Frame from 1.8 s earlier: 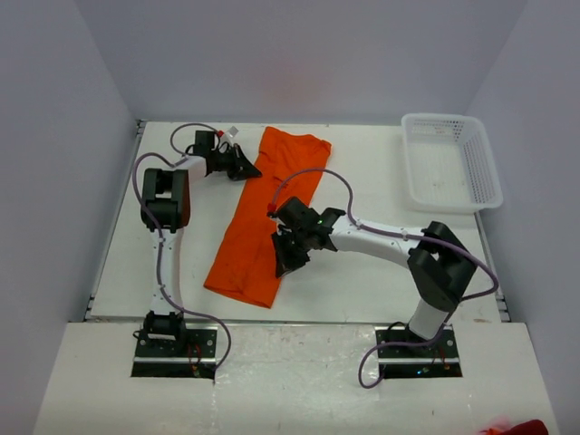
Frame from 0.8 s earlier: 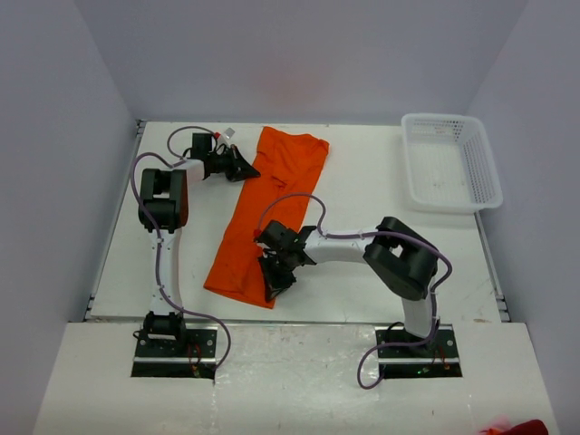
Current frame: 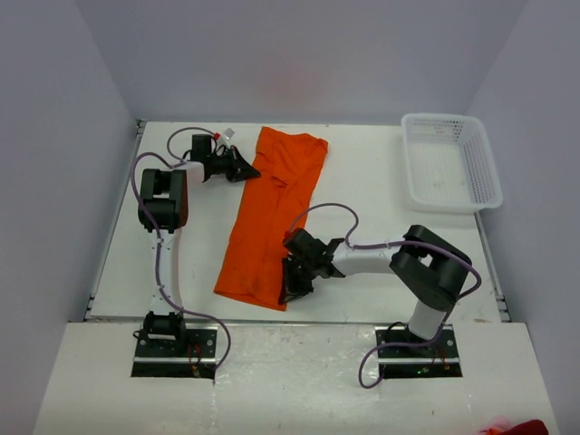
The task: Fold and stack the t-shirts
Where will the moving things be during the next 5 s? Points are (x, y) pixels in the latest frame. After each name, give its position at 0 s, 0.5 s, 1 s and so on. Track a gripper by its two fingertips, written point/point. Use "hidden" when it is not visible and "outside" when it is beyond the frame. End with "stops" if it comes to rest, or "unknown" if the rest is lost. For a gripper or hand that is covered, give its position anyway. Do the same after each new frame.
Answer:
orange t-shirt: (271, 219) (278, 221) (283, 222) (286, 223) stops
robot's left gripper: (260, 175)/(260, 175) (266, 179)/(266, 179) (274, 183)/(274, 183) (273, 183)/(273, 183) (272, 179)/(272, 179) (265, 172)/(266, 172) (246, 228)/(250, 228) (242, 243)/(245, 243) (239, 245)/(241, 245) (240, 245)/(242, 245) (237, 252)/(240, 252)
robot's right gripper: (282, 302)/(282, 302) (294, 303)/(294, 303) (303, 306)/(303, 306) (308, 305)/(308, 305) (313, 300)/(313, 300) (296, 311)/(319, 307) (308, 317)/(327, 317) (298, 302)/(312, 308) (300, 301)/(312, 309) (306, 305)/(313, 311) (311, 311)/(311, 311)

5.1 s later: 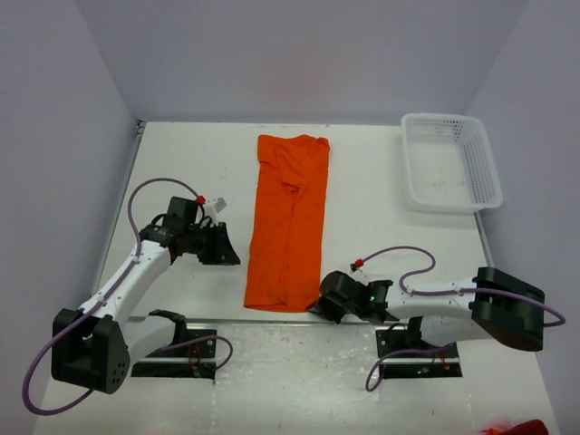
orange t-shirt: (288, 224) (288, 224) (289, 225) (289, 225) (289, 225) (289, 226) (290, 229) (291, 218) (291, 209) (291, 205) (292, 202)
robot's left gripper: (236, 262)/(240, 262) (236, 280)/(245, 278) (240, 298)/(249, 294) (249, 301)/(257, 298) (254, 301)/(254, 301) (252, 302)/(252, 302) (250, 304)/(250, 304) (256, 281)/(256, 281) (267, 254)/(267, 254) (276, 238)/(276, 238) (268, 227)/(268, 227)
robot's right gripper: (311, 311)/(311, 311) (312, 311)/(312, 311) (314, 311)/(314, 311) (315, 311)/(315, 311) (315, 311)/(315, 311) (319, 312)/(319, 312) (321, 317)/(321, 317) (325, 287)/(325, 287) (318, 266)/(318, 266) (320, 246)/(320, 246) (322, 237)/(322, 237)

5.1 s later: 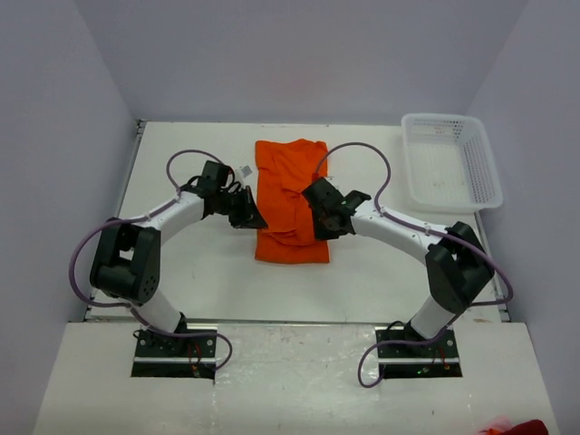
robot's left gripper: (267, 226)/(267, 226) (271, 219)/(271, 219) (267, 203)/(267, 203) (254, 181)/(275, 173) (255, 211)/(264, 208) (244, 235)/(254, 231) (238, 232)/(248, 228) (238, 233)/(248, 229) (237, 236)/(248, 231) (240, 243)/(251, 237) (244, 241)/(254, 235)
robot's right gripper: (322, 237)/(322, 237) (322, 232)/(322, 232) (323, 206)/(324, 206) (309, 187)/(337, 183) (314, 233)/(338, 232) (309, 249)/(329, 253) (303, 233)/(319, 239) (308, 236)/(322, 242) (313, 240)/(319, 243) stops

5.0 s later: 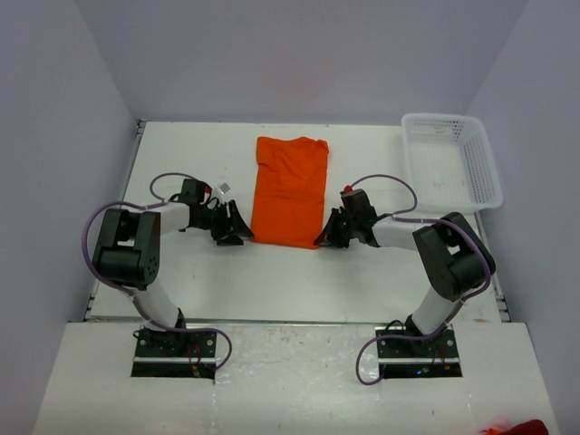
orange t-shirt: (289, 192) (289, 192) (288, 193) (288, 206) (288, 220) (287, 220) (286, 211) (286, 199) stops
robot's left gripper: (244, 242)/(253, 236) (248, 238)/(254, 234) (256, 238)/(256, 238) (253, 253)/(253, 253) (257, 270)/(257, 270) (254, 272)/(254, 272) (261, 208)/(261, 208) (265, 170)/(266, 170) (237, 130)/(252, 125) (254, 169)/(262, 165) (262, 169)/(269, 165)
robot's right gripper: (316, 243)/(316, 243) (316, 243)/(316, 243) (316, 243)/(316, 243) (320, 254)/(320, 254) (325, 277)/(325, 277) (327, 282)/(327, 282) (316, 215)/(316, 215) (316, 176)/(321, 176) (329, 156)/(356, 158) (320, 165)/(346, 166) (317, 174)/(340, 177)

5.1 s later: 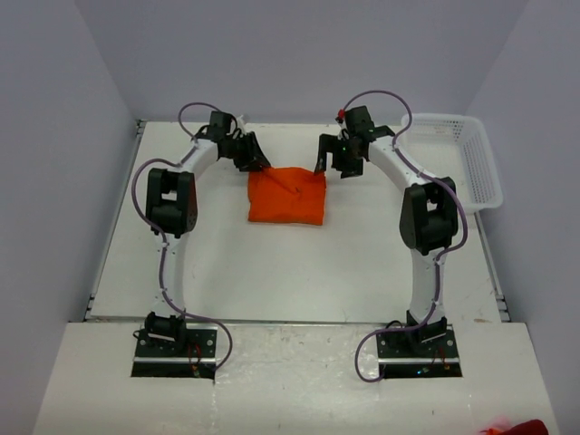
robot's left gripper: (263, 169)/(271, 166) (268, 170)/(268, 170) (270, 159)/(270, 159) (271, 159)/(271, 159) (271, 162)/(271, 162) (270, 166)/(270, 166) (262, 162)/(262, 162) (264, 154)/(265, 154) (236, 160)/(262, 156) (270, 165)/(270, 165) (266, 167)/(266, 167)
robot's right gripper: (316, 173)/(340, 176) (316, 173)/(340, 176) (314, 172)/(331, 174) (315, 178)/(325, 180) (316, 181)/(327, 183) (321, 181)/(321, 181) (319, 178)/(319, 178) (311, 158)/(312, 158) (313, 173)/(337, 173) (305, 181)/(305, 181) (288, 192)/(288, 192)

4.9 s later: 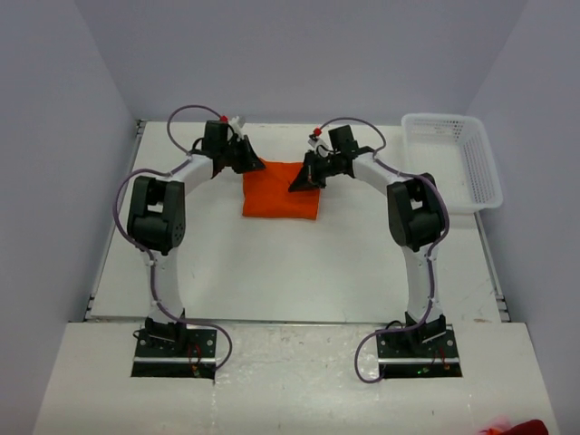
orange t-shirt: (282, 189) (281, 190) (282, 197) (283, 199) (283, 199) (283, 200) (283, 203) (280, 208) stops
robot's left gripper: (266, 167)/(266, 167) (267, 179)/(267, 179) (256, 184)/(256, 184) (252, 178)/(252, 178) (272, 205)/(272, 205) (264, 223)/(264, 223) (261, 235)/(261, 235) (251, 239)/(251, 239) (222, 199)/(236, 195) (228, 211)/(241, 205) (231, 213)/(245, 205)
robot's right gripper: (290, 190)/(290, 190) (291, 198)/(291, 198) (299, 220)/(299, 220) (300, 211)/(300, 211) (298, 177)/(298, 177) (301, 189)/(301, 189) (309, 195)/(309, 195) (314, 192)/(315, 193) (314, 186)/(324, 189) (320, 205)/(330, 207) (319, 206)/(329, 207)

